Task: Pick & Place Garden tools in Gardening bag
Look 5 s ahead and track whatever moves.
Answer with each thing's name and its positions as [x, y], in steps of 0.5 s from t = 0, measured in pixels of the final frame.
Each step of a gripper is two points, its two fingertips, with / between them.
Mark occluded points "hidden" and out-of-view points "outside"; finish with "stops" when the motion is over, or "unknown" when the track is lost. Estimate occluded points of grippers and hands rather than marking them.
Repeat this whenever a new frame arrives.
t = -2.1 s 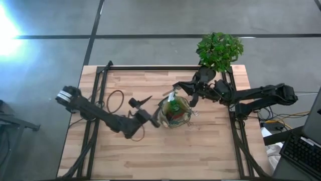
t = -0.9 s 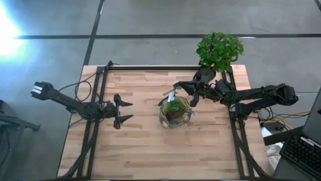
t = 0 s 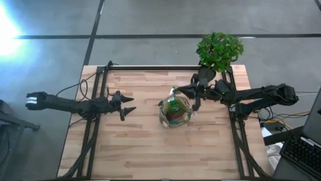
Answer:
robot's right gripper: [178, 87]/[178, 86] [185, 114]/[185, 114] [185, 127]/[185, 127] [182, 124]/[182, 123] [181, 123]/[181, 123] [182, 124]/[182, 124] [177, 127]/[177, 127] [173, 128]/[173, 128] [173, 123]/[173, 123] [173, 122]/[173, 122] [173, 122]/[173, 120]

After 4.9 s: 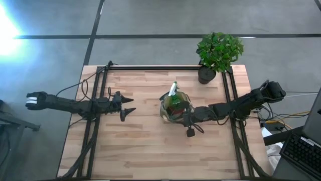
robot's right gripper: [173, 121]/[173, 120] [174, 121]/[173, 117] [178, 115]/[178, 110] [194, 105]/[194, 104] [203, 109]/[203, 109] [207, 104]/[207, 104] [207, 102]/[207, 102] [203, 104]/[203, 104] stops

